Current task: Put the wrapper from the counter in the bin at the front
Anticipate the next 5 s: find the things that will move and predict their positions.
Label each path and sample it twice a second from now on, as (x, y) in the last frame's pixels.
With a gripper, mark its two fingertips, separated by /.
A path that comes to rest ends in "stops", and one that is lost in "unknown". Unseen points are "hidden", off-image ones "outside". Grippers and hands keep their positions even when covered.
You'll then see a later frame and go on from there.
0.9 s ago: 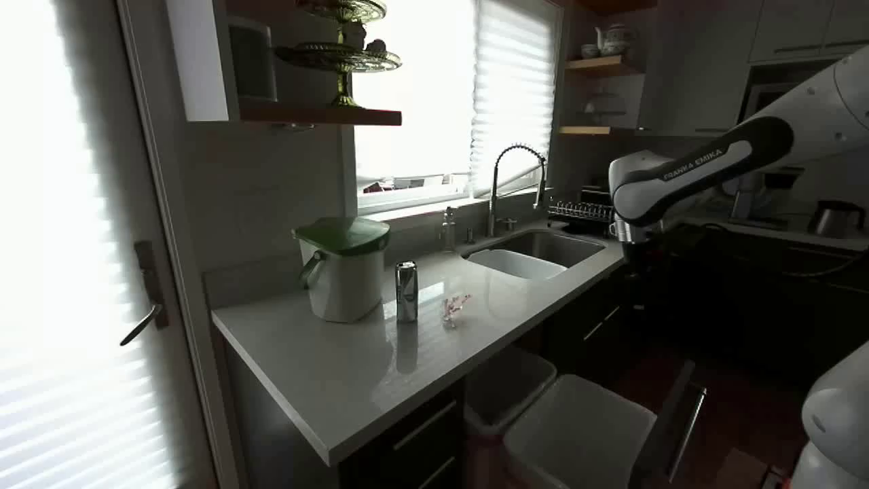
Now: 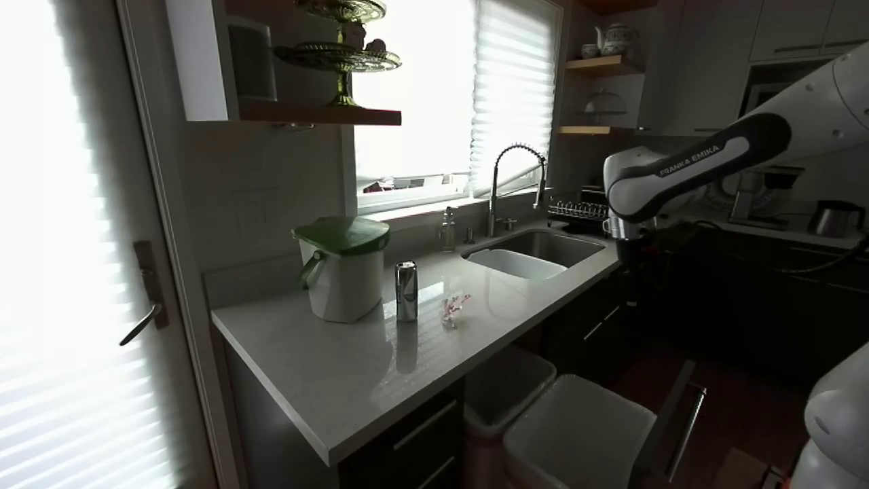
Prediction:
clear and red plastic wrapper: (455, 307) (455, 307) (455, 307) (455, 307) (455, 307) (455, 307) (454, 307) (457, 310) (479, 311) (521, 317) (559, 348)
gripper: (650, 299)/(637, 315) (577, 289)/(563, 300) (528, 280)/(500, 284) (508, 285)/(478, 286) (503, 287)/(472, 288) (480, 307)/(448, 302) (467, 313)/(440, 306) (456, 315)/(447, 312) (471, 314)/(471, 314) (515, 315)/(514, 315) (557, 348)/(557, 348)

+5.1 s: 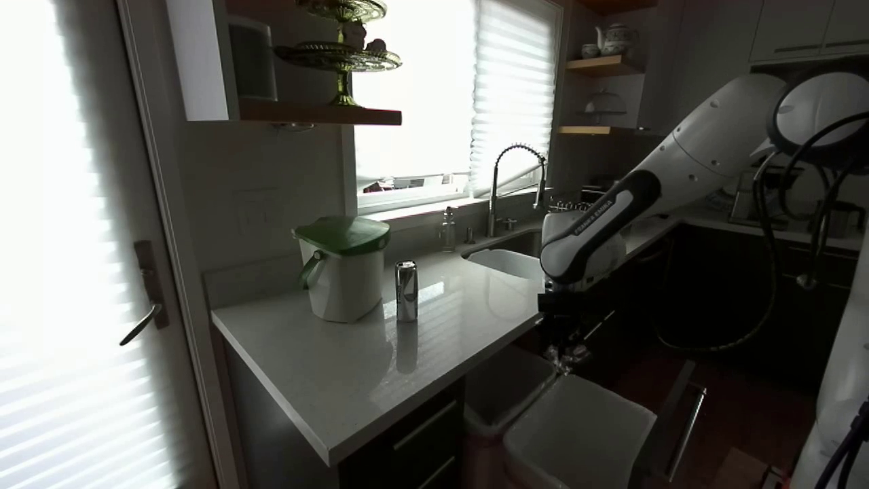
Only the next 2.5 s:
clear and red plastic wrapper: (568, 359) (574, 387) (581, 405) hidden hidden hidden
gripper: (562, 359)/(562, 359) (568, 385)/(568, 385) (578, 404)/(575, 404) (586, 400)/(562, 400) (582, 376)/(548, 375) (567, 337)/(533, 337)

